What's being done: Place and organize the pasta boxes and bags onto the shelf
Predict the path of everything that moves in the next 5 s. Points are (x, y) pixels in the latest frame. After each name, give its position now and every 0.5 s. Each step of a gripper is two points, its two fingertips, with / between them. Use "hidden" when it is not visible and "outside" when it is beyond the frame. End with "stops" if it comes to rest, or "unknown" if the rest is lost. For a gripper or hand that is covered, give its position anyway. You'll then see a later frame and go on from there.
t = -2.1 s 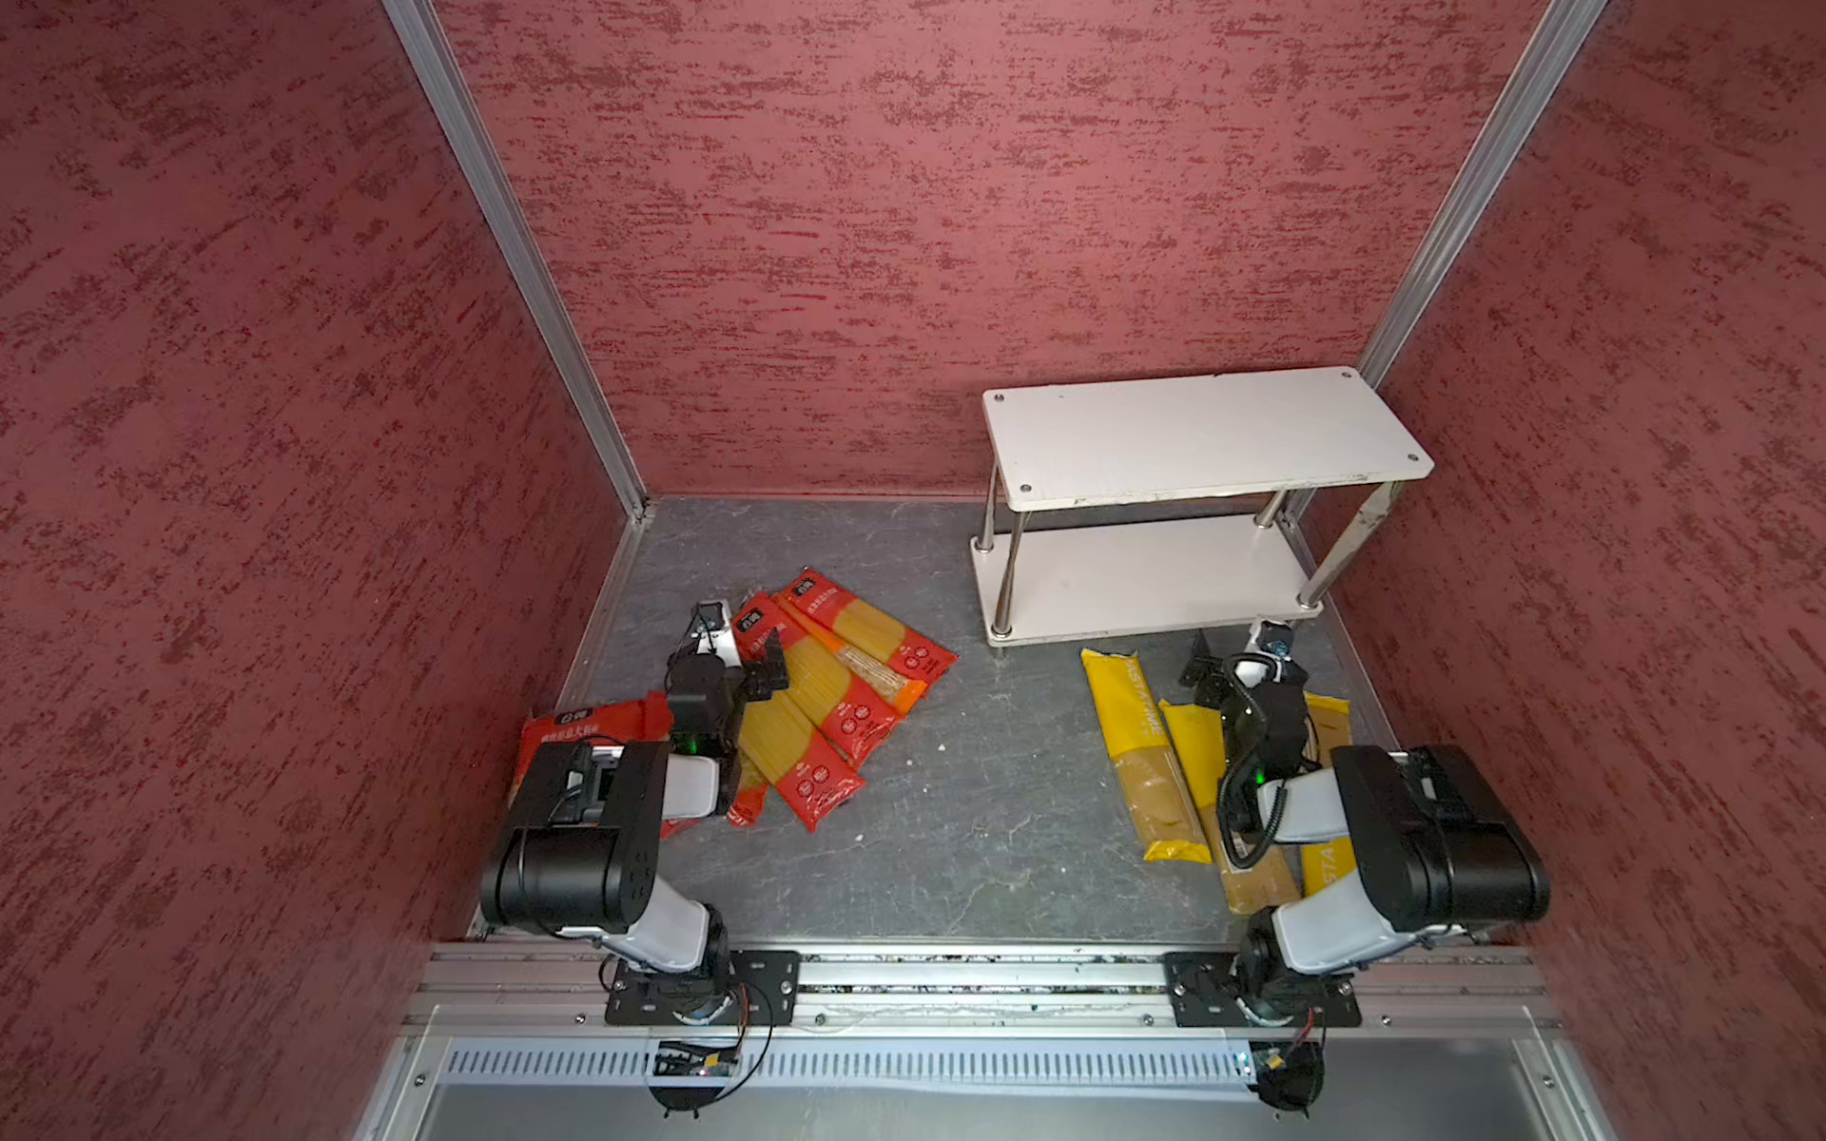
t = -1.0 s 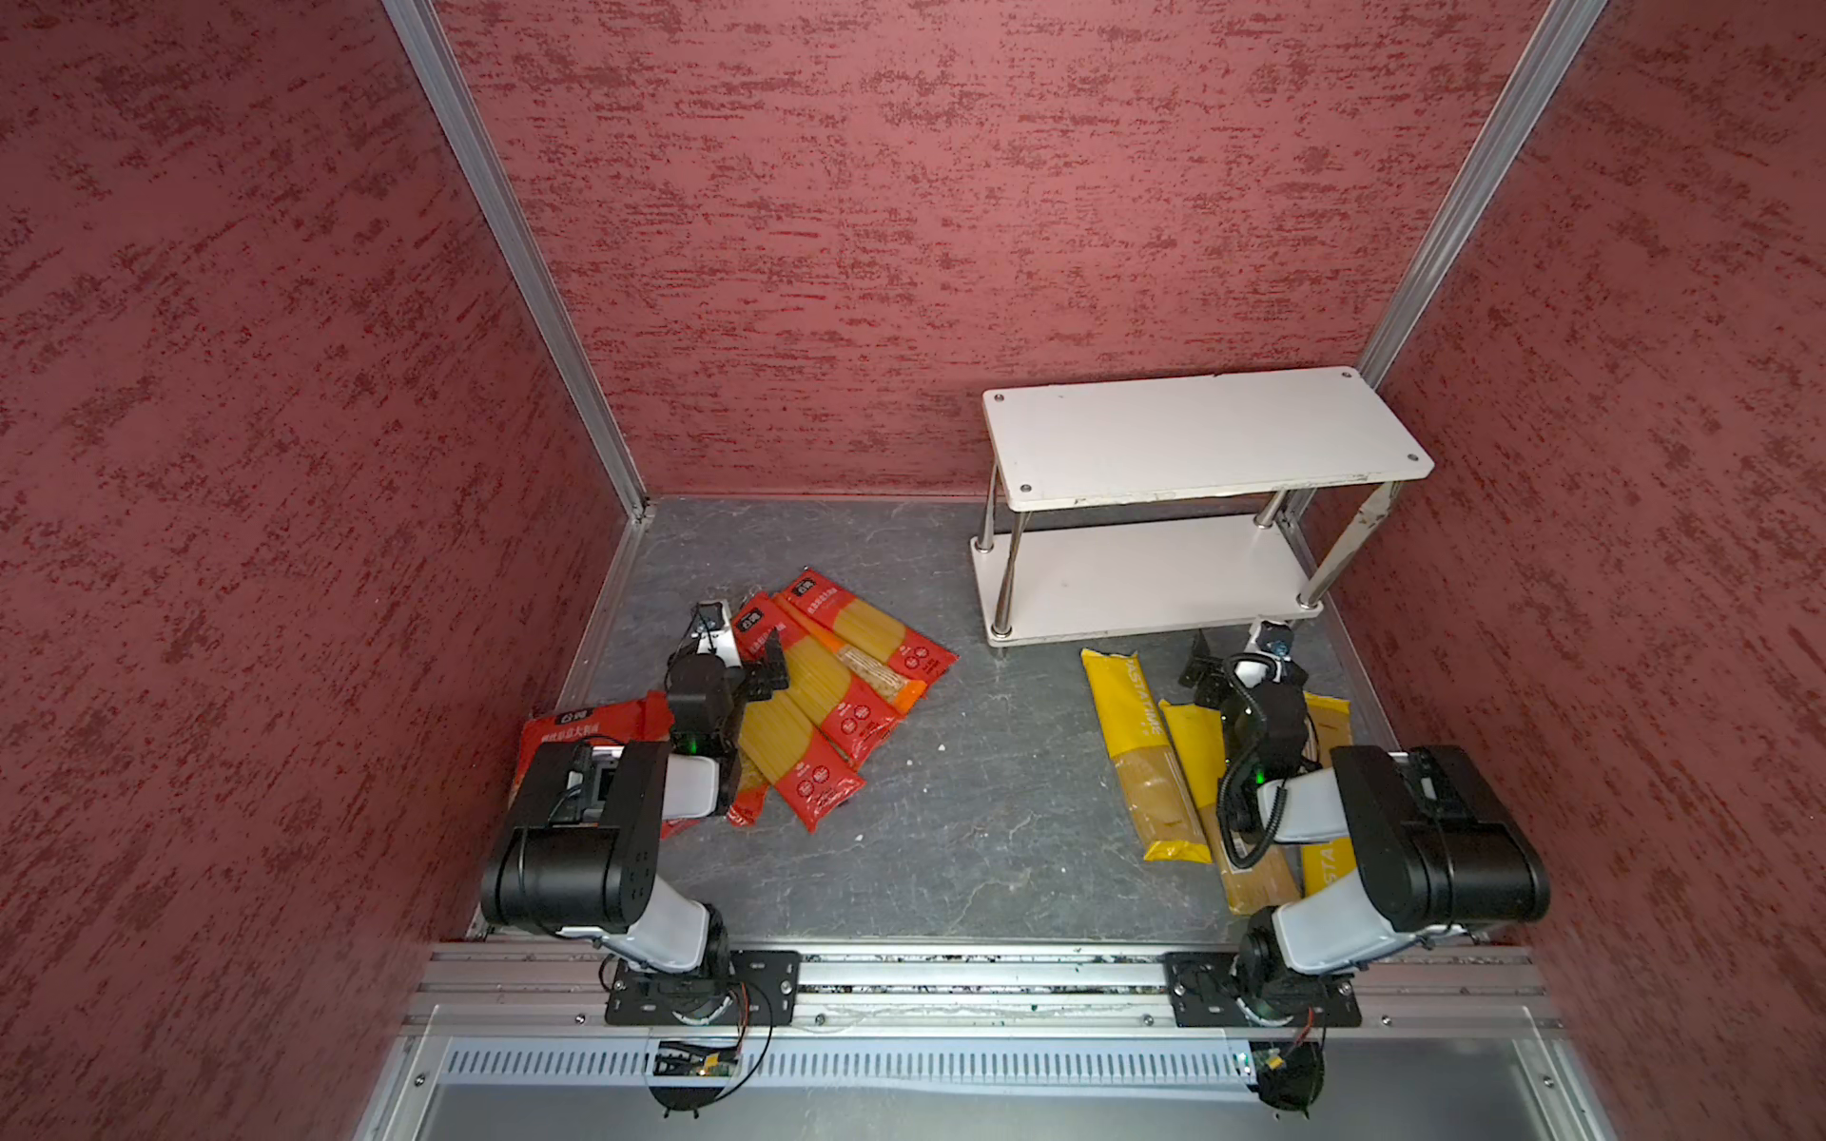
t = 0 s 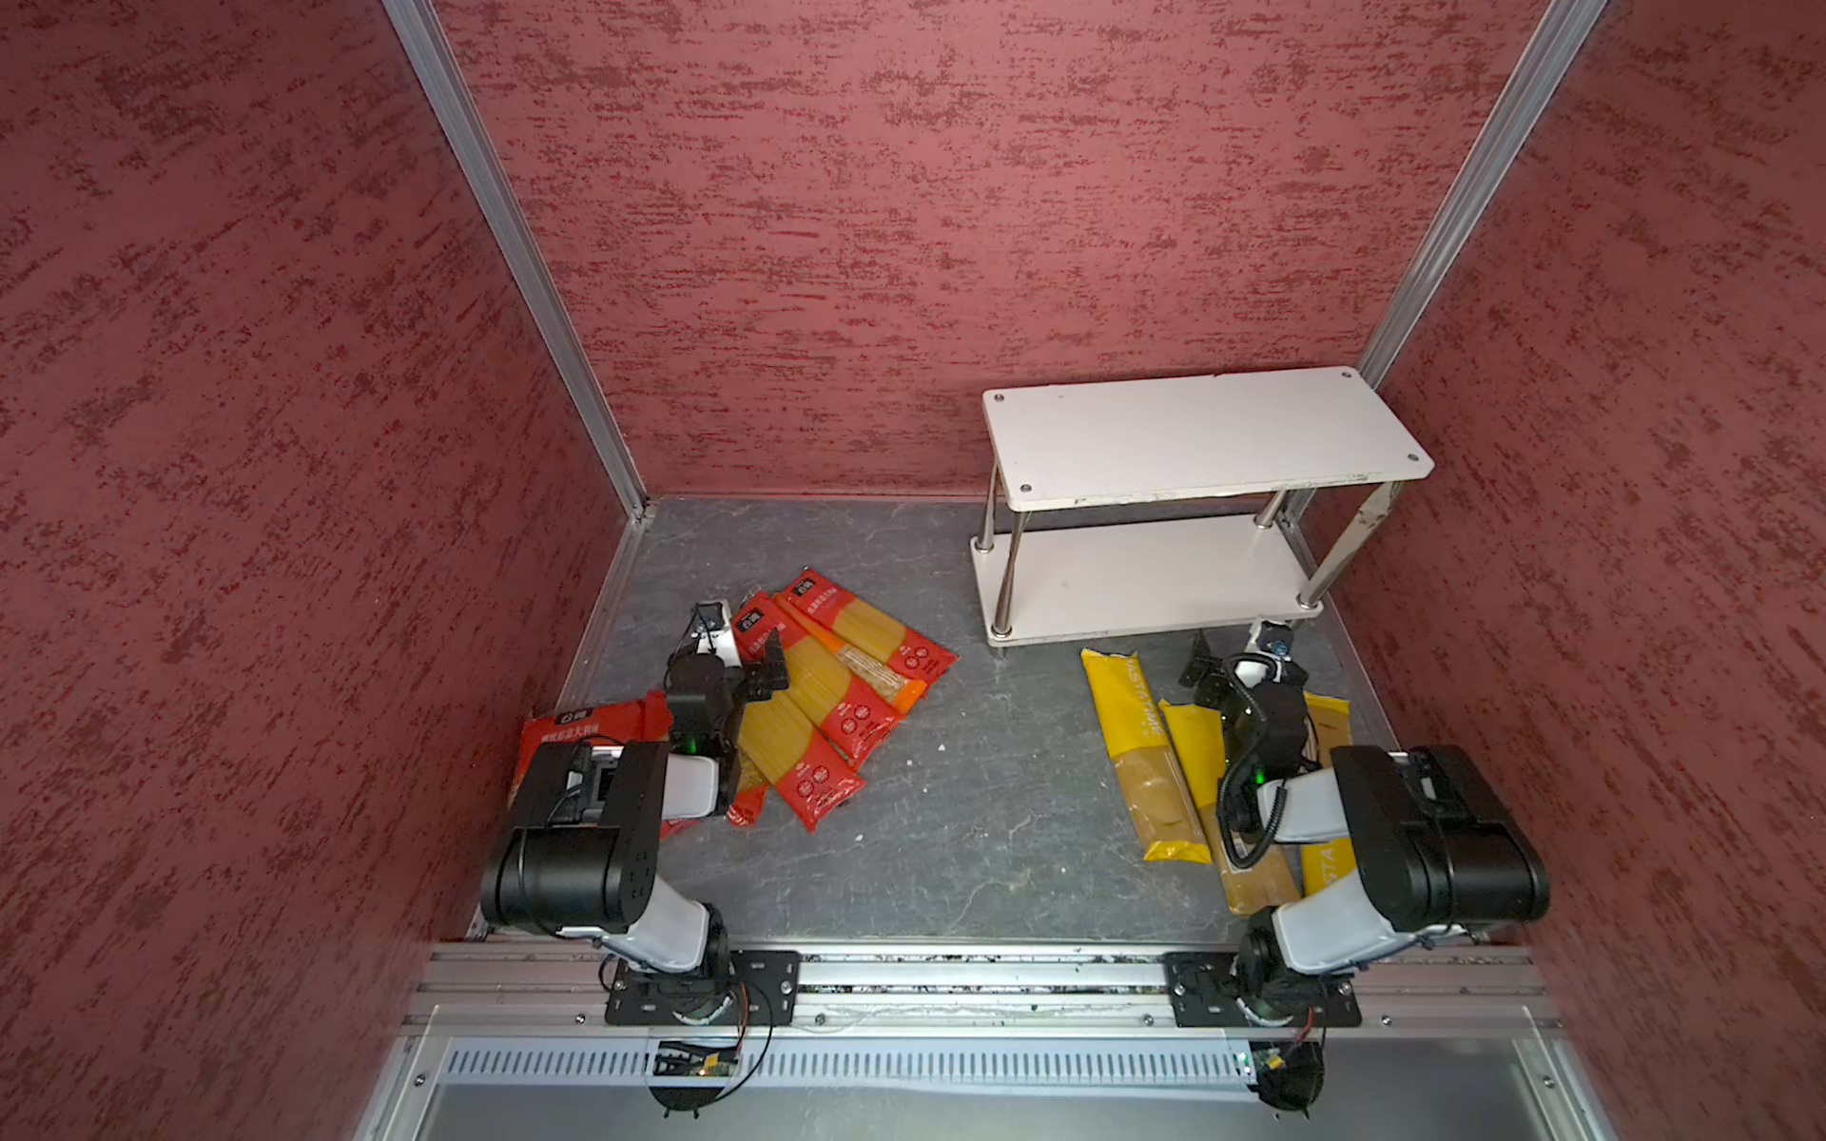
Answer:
yellow spaghetti bag: (1144, 753) (1144, 753) (1144, 753) (1144, 753) (1101, 771) (1090, 776) (1050, 779) (1047, 780) (1045, 781) (1057, 782) (1057, 736)
robot's left gripper: (707, 639)/(773, 632) (712, 612)/(785, 605) (697, 662)/(758, 626) (848, 700)/(907, 689) (939, 733)/(990, 729) (993, 757)/(1034, 755) (1001, 760)/(1031, 756) (1004, 753)/(1028, 749) (1019, 768)/(1031, 766) (1019, 759)/(1030, 757) (979, 716)/(1006, 724)
robot's right gripper: (1202, 632)/(1271, 648) (1224, 574)/(1293, 602) (1179, 642)/(1223, 668) (1140, 718)/(1161, 730) (1073, 749)/(1095, 757) (1096, 762)/(1124, 778) (1065, 773)/(1091, 791) (1059, 741)/(1078, 760) (1050, 754)/(1059, 762) (1065, 758)/(1065, 758) (1073, 741)/(1074, 741)

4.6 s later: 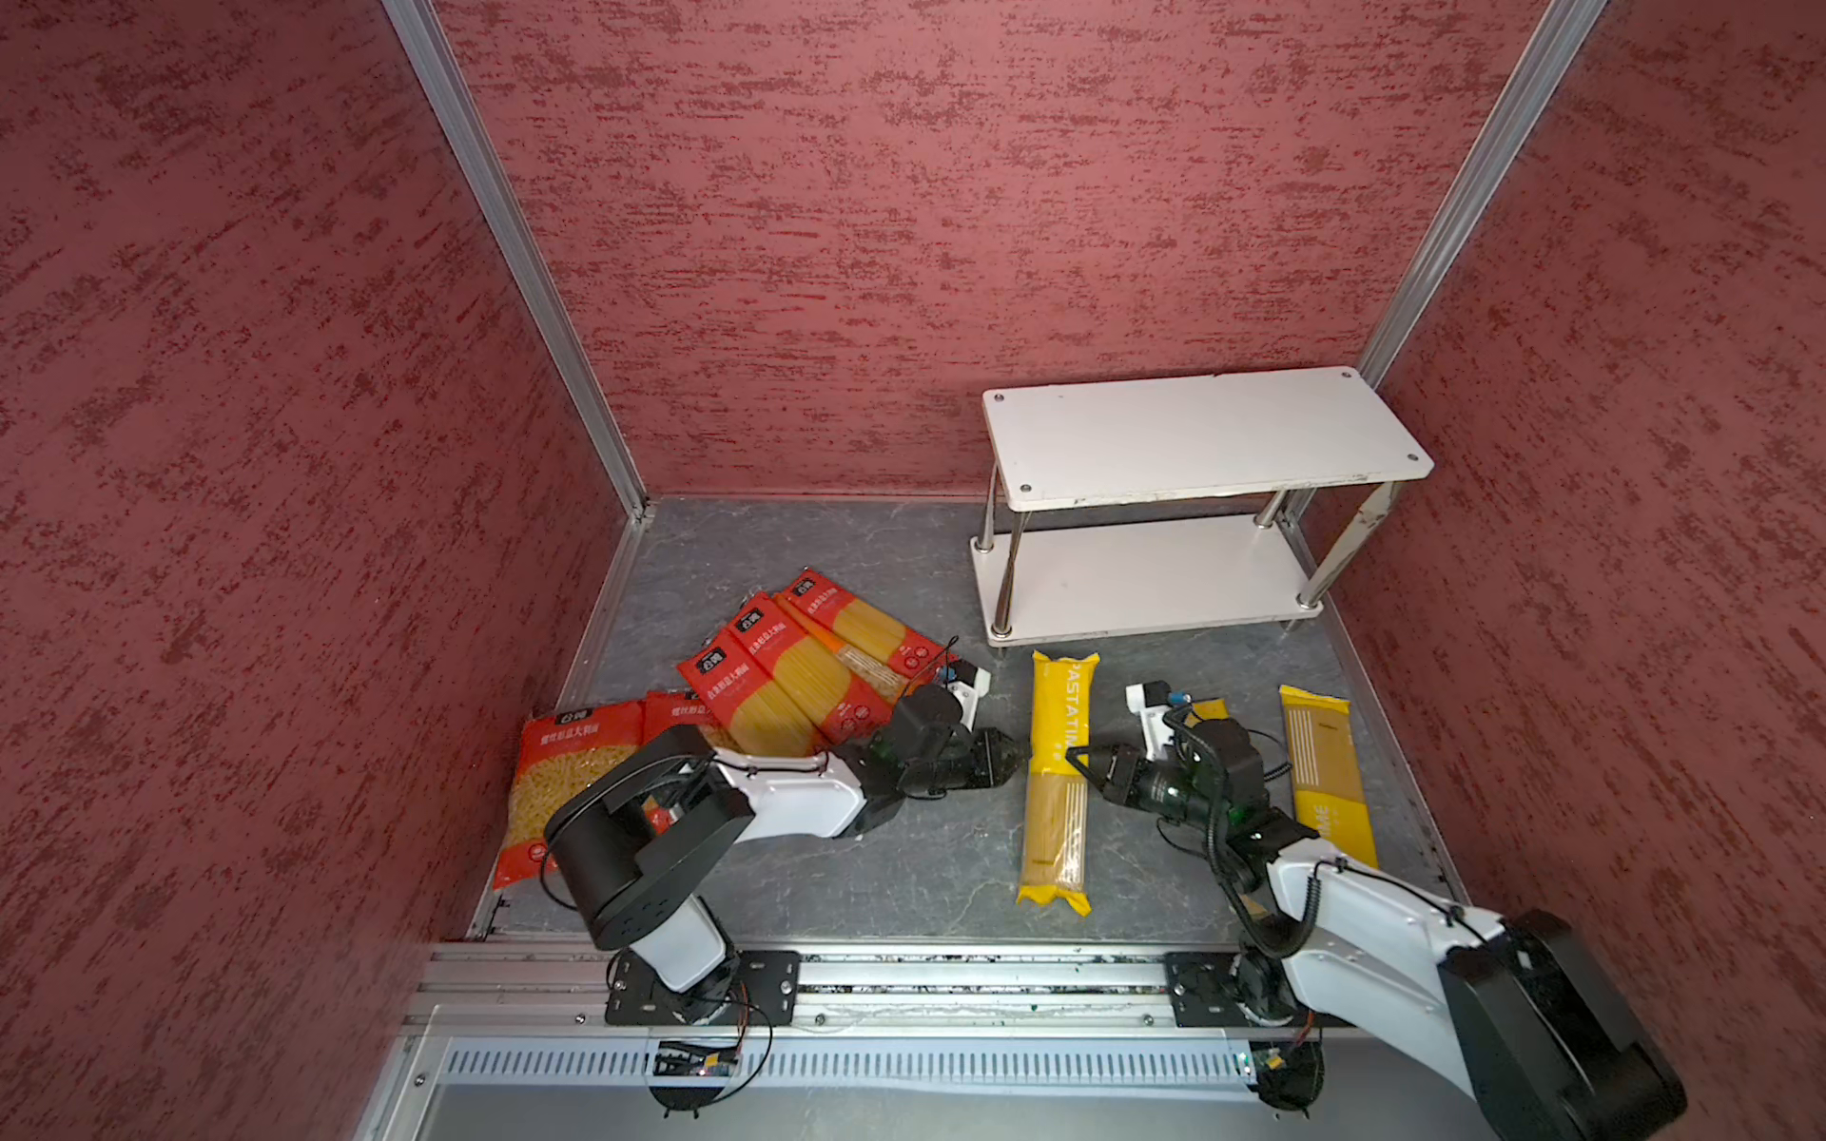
yellow spaghetti bag: (1059, 782) (1057, 729) (1056, 676) (1039, 654) (1033, 643) (1017, 569) (1008, 496) (1038, 489) (1047, 465) (1047, 446) (1038, 447)
robot's left gripper: (1018, 752)/(1029, 752) (973, 707)/(1001, 718) (983, 676)/(1006, 701) (1023, 670)/(1034, 697) (1031, 666)/(1036, 682) (1019, 622)/(1025, 630) (1023, 528)/(1031, 529) (1050, 515)/(1057, 514) (1055, 485)/(1062, 483) (954, 459)/(979, 446) (923, 500)/(949, 487)
robot's right gripper: (1067, 753)/(1068, 753) (1074, 738)/(1074, 737) (1061, 668)/(1062, 667) (1047, 638)/(1047, 637) (1048, 625)/(1048, 617) (1078, 639)/(1089, 621) (1084, 644)/(1088, 637) (1083, 599)/(1080, 595) (1093, 570)/(1091, 570) (1082, 523)/(1081, 527) (1035, 506)/(1038, 524)

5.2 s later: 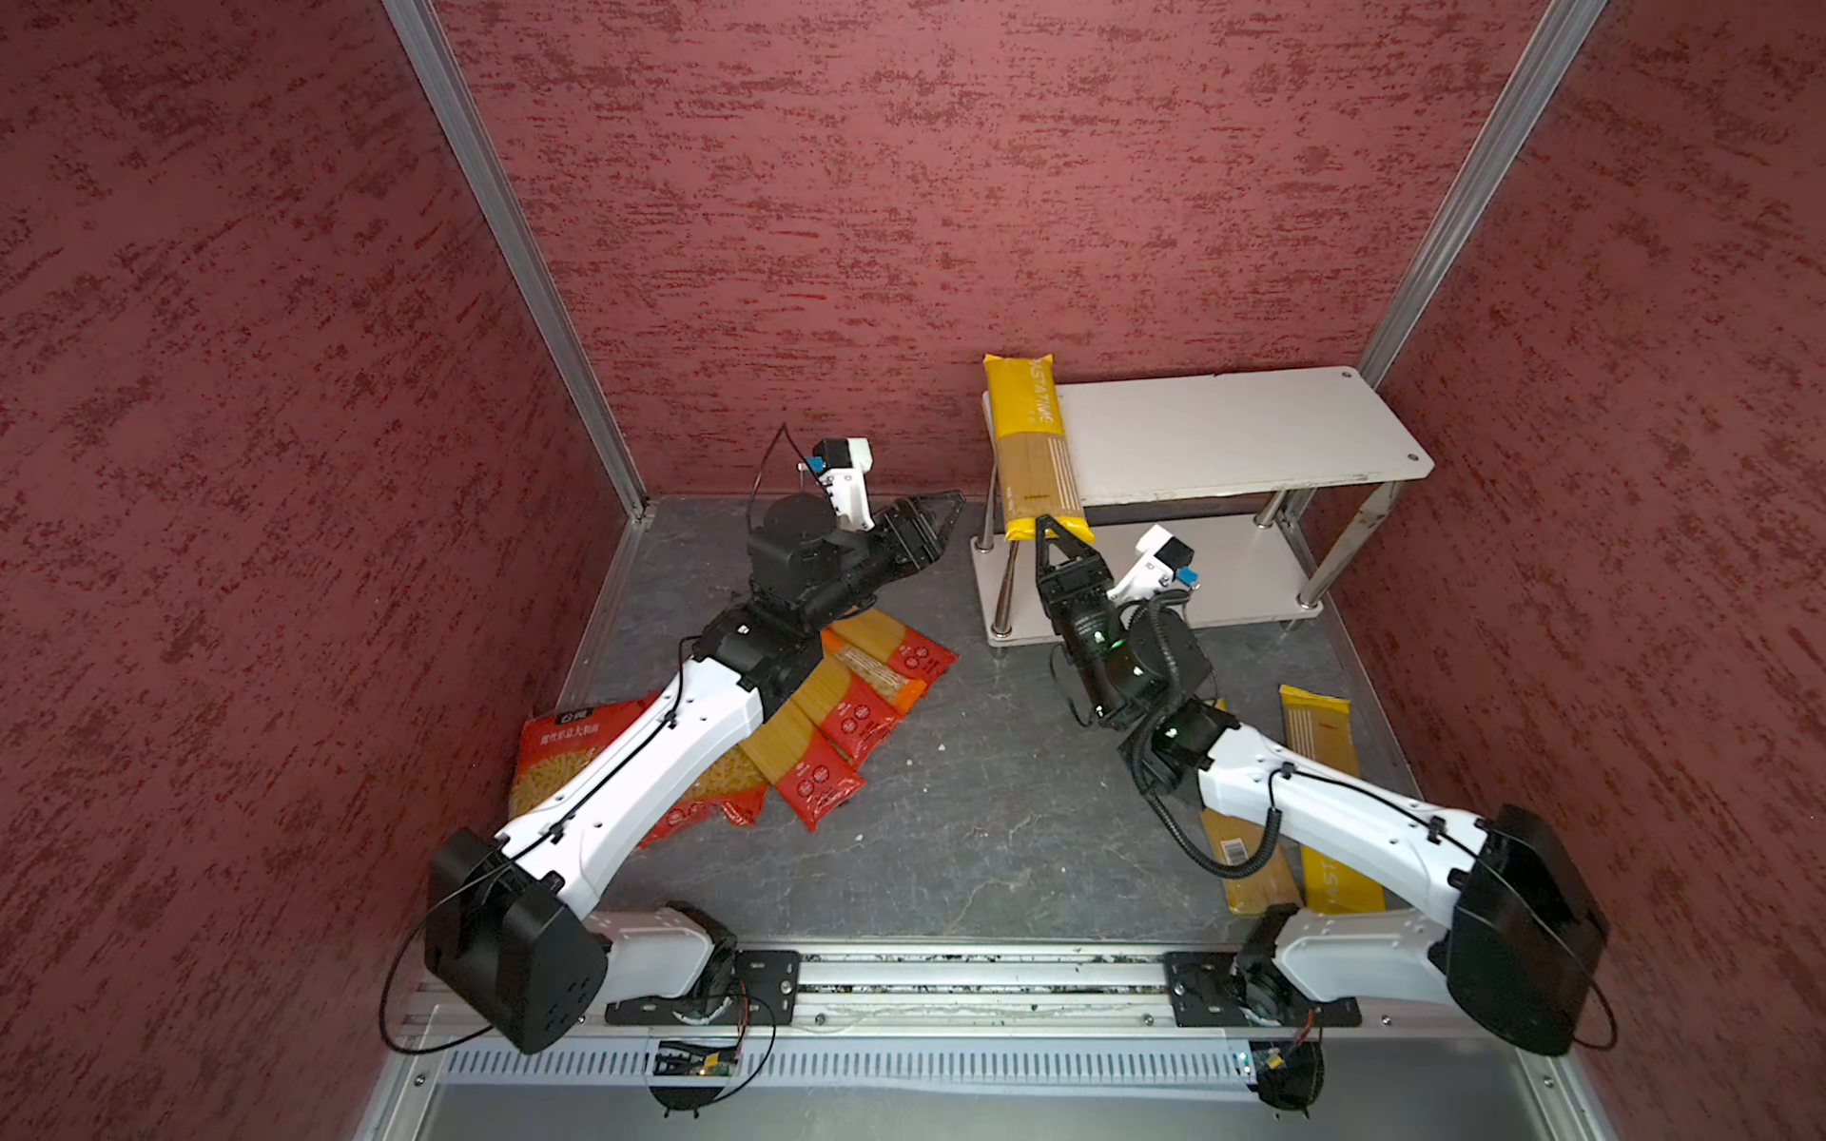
robot's left gripper: (937, 512)/(964, 501) (951, 559)/(984, 554) (946, 560)/(980, 556) (945, 569)/(980, 566) (944, 573)/(980, 570) stops
robot's right gripper: (1046, 519)/(1049, 531) (1077, 510)/(1078, 514) (1066, 514)/(1073, 529) (1079, 520)/(1084, 541) (1064, 500)/(1067, 519) (1072, 502)/(1073, 508) (1067, 509)/(1066, 513) (1051, 507)/(1050, 512) stops

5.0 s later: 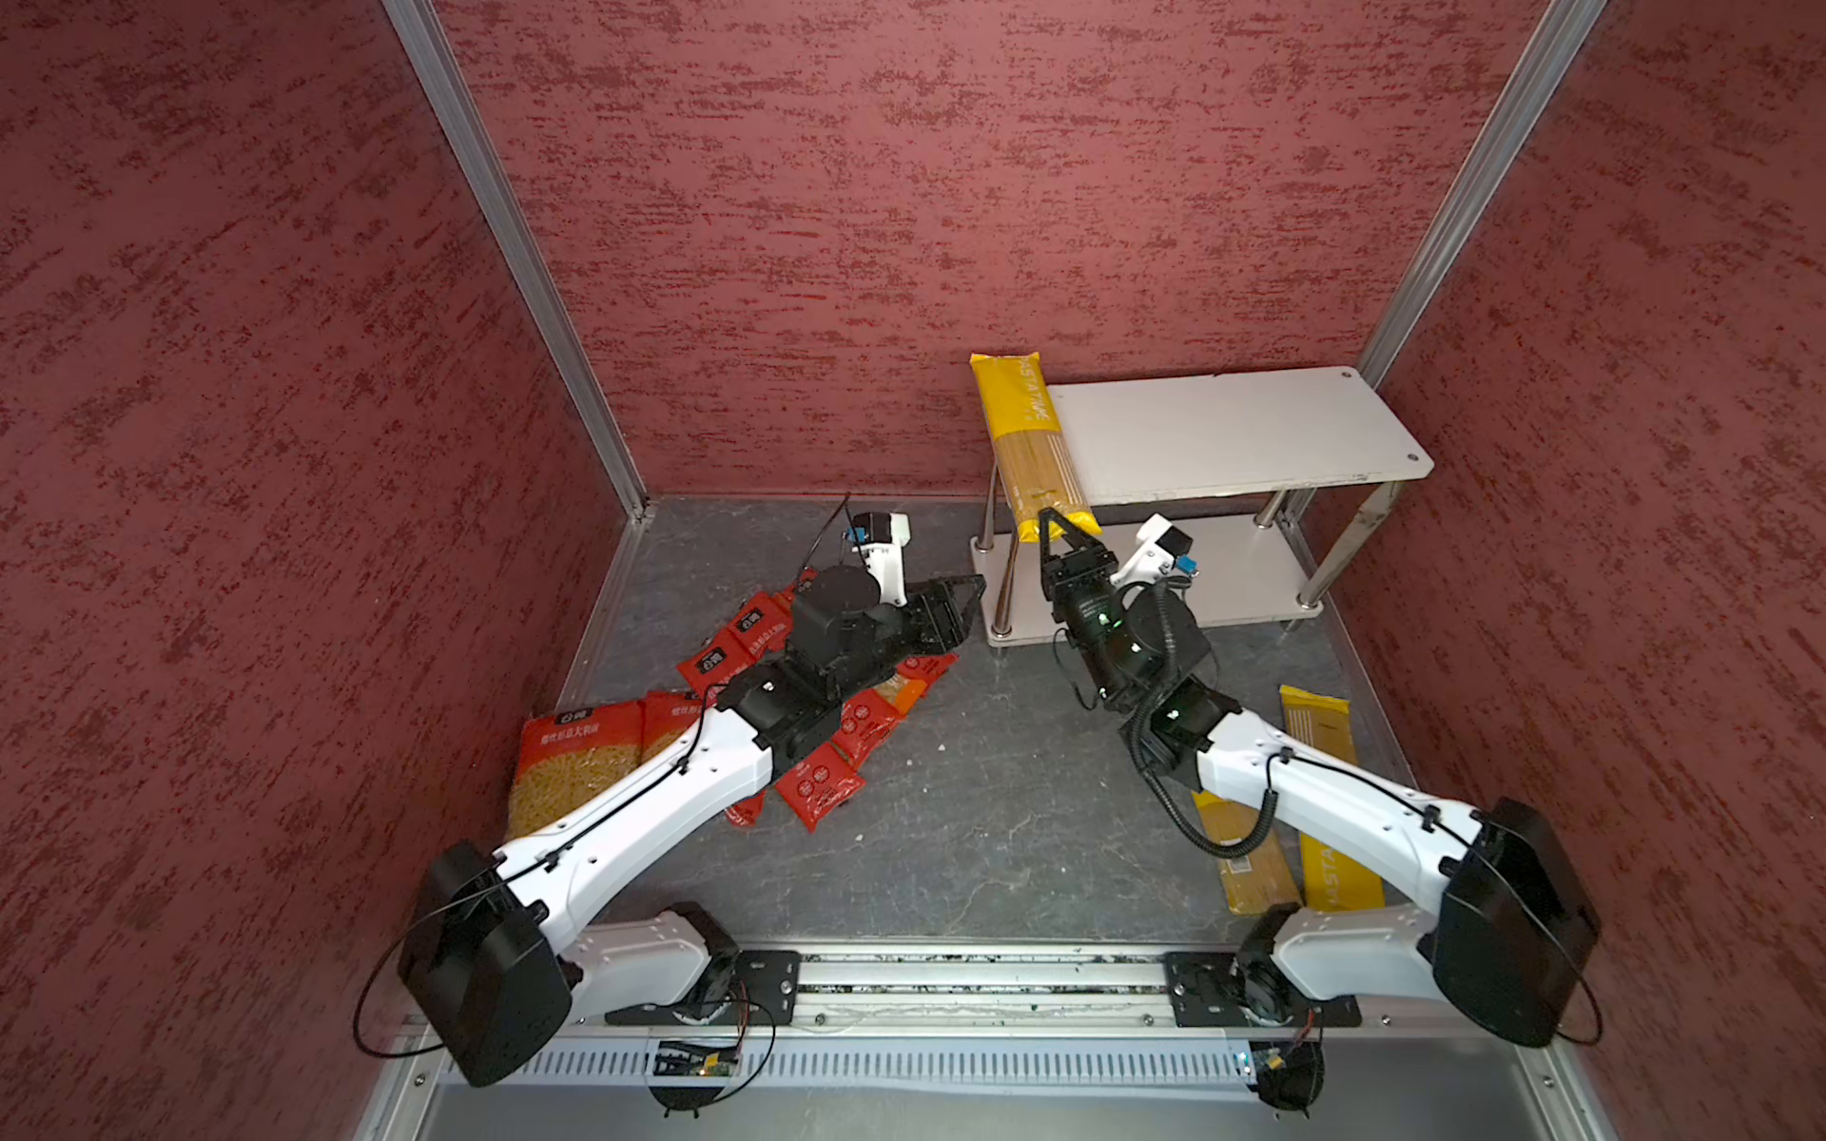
yellow spaghetti bag: (1227, 804) (1227, 804) (1227, 804) (1227, 804) (1227, 804) (1227, 804) (1227, 804) (1227, 804) (1227, 804) (1227, 804) (1164, 787)
robot's left gripper: (947, 585)/(982, 582) (950, 588)/(985, 585) (954, 591)/(989, 587) (954, 590)/(989, 587) (960, 622)/(996, 626) (1017, 699)/(1056, 720) (1034, 707)/(1073, 729) (1016, 702)/(1056, 719) (1015, 717)/(1054, 732) (1025, 731)/(1063, 748) (1019, 732)/(1057, 747)
robot's right gripper: (1046, 513)/(1046, 517) (1049, 512)/(1050, 516) (1050, 503)/(1051, 507) (1052, 504)/(1058, 531) (1062, 576)/(1081, 593) (1123, 689)/(1155, 713) (1177, 728)/(1213, 762) (1095, 741)/(1127, 768) (1121, 697)/(1158, 732) (1216, 739)/(1255, 784) (1117, 732)/(1149, 763)

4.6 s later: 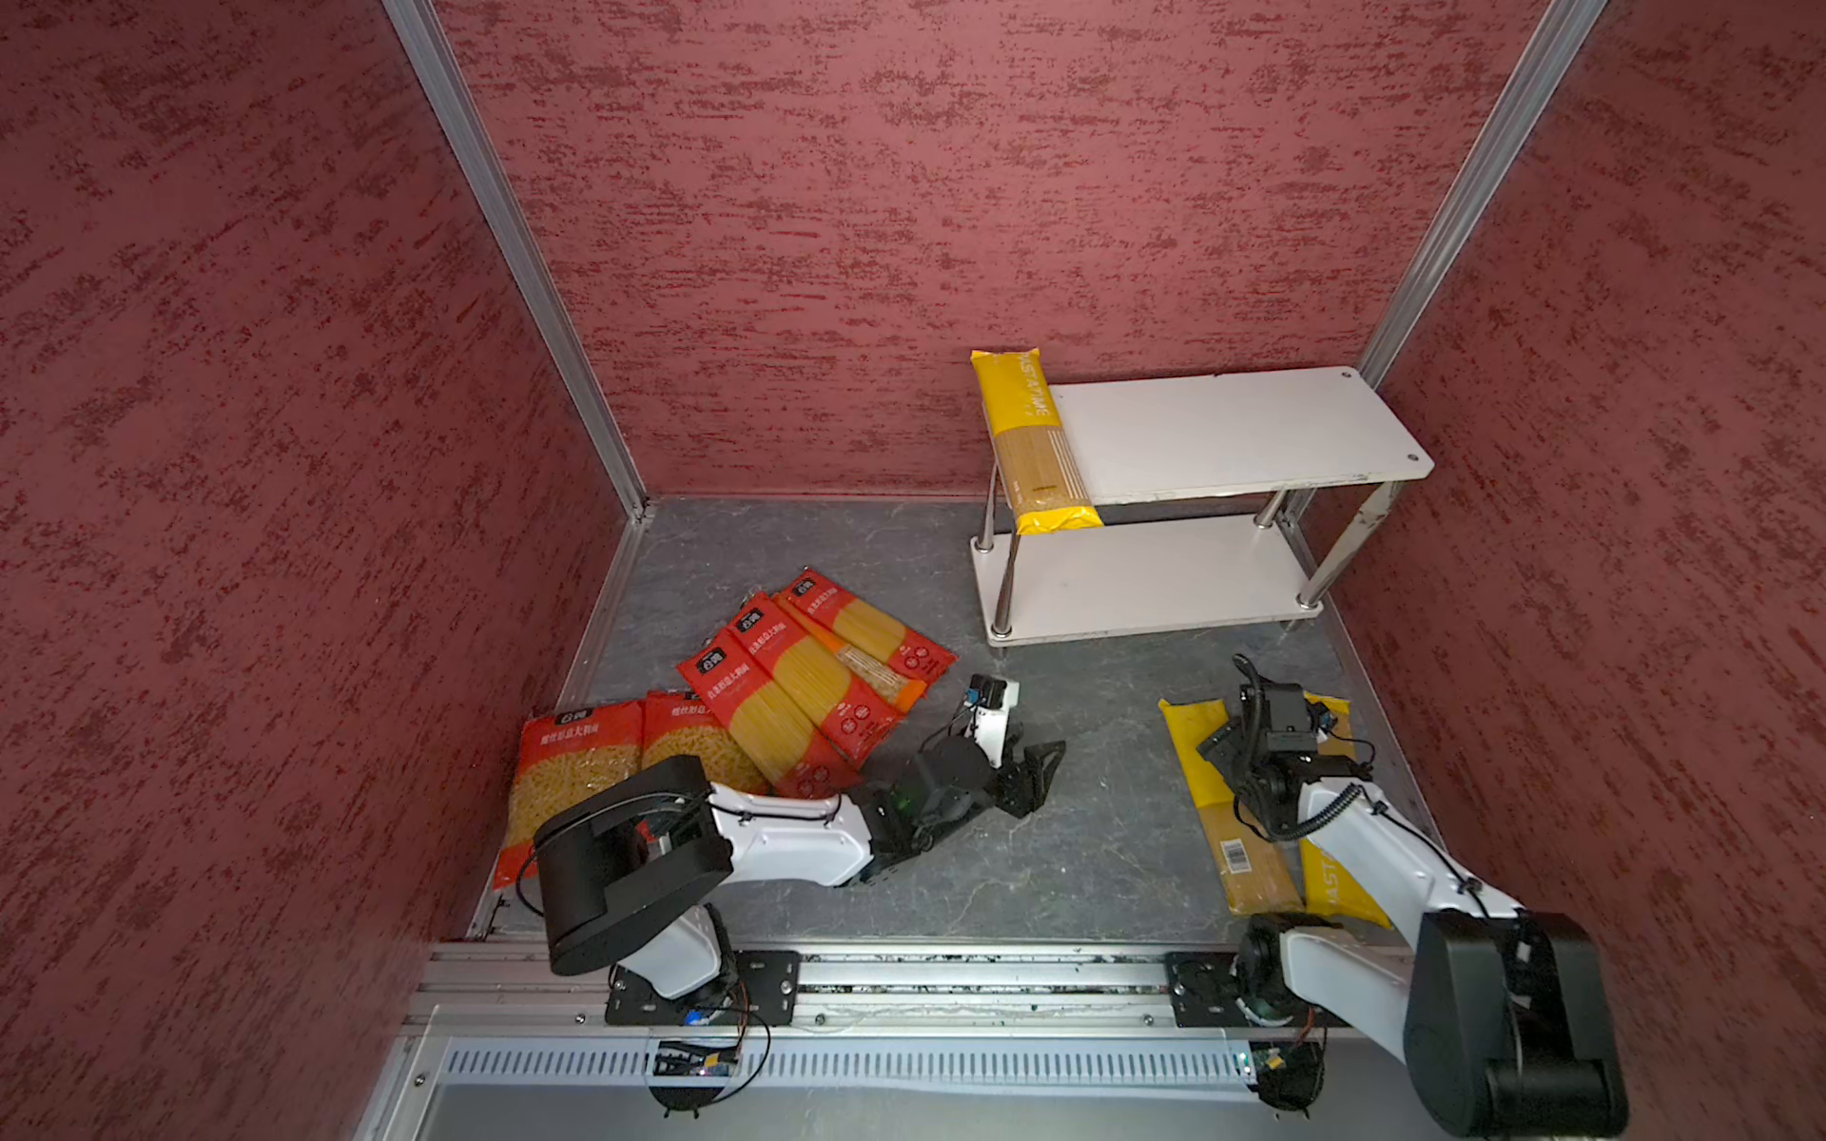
yellow spaghetti bag: (1227, 804) (1154, 785) (1081, 765) (1042, 761) (1020, 773) (1011, 773) (1063, 757) (1147, 767) (1104, 770) (1092, 772) (1060, 759)
robot's left gripper: (1025, 731)/(1063, 747) (1012, 731)/(1050, 745) (975, 752)/(1012, 755) (980, 779)/(1011, 772) (986, 769)/(1010, 762) (986, 767)/(996, 763) (992, 774)/(1014, 768) (974, 769)/(1000, 763) (947, 771)/(974, 765) (1003, 756)/(1035, 757) (1036, 772)/(1067, 772)
robot's right gripper: (1212, 746)/(1248, 787) (1095, 721)/(1127, 752) (1056, 705)/(1090, 736) (1061, 735)/(1093, 752) (1033, 770)/(1052, 789) (1023, 773)/(1030, 780) (1067, 760)/(1070, 761) (1150, 771)/(1153, 772) (1025, 773)/(1051, 774) (1100, 754)/(1128, 768) (1078, 773)/(1093, 782)

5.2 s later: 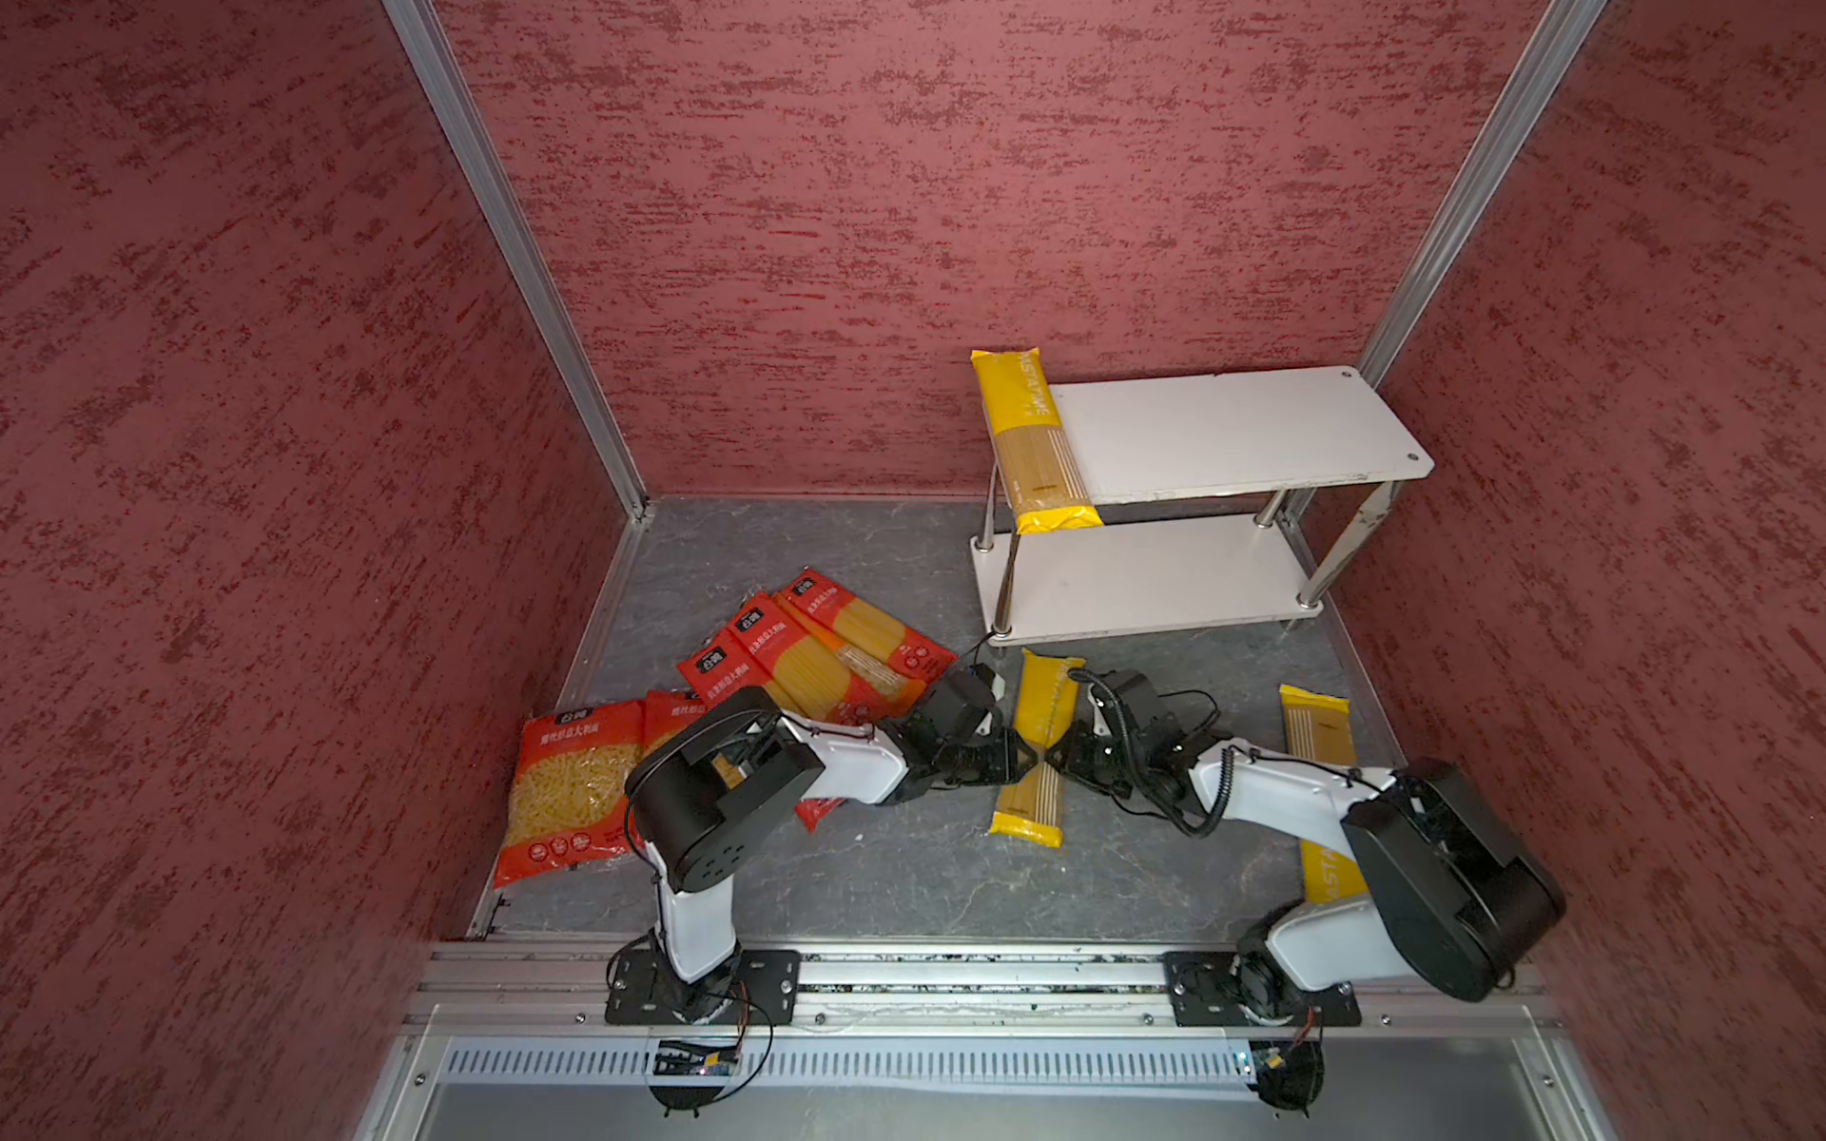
yellow spaghetti bag: (1038, 750) (1025, 767) (1012, 783) (1012, 764) (1006, 715) (980, 654) (978, 631) (985, 600) (986, 509) (1016, 504) (1037, 496)
robot's left gripper: (1014, 765)/(1036, 764) (998, 819)/(1015, 818) (978, 806)/(996, 803) (932, 767)/(958, 769) (903, 706)/(932, 727) (955, 686)/(978, 716) (994, 647)/(999, 658) (997, 628)/(1003, 634) (1002, 521)/(1009, 524) (1034, 521)/(1041, 521) (1049, 519)/(1056, 518)
robot's right gripper: (1043, 760)/(1057, 767) (1038, 758)/(1062, 771) (1008, 757)/(1010, 757) (1016, 751)/(1018, 751) (1011, 694)/(1012, 693) (993, 645)/(994, 644) (996, 624)/(997, 622) (1043, 627)/(1059, 610) (1052, 639)/(1062, 633) (1066, 614)/(1065, 609) (1089, 598)/(1086, 596)

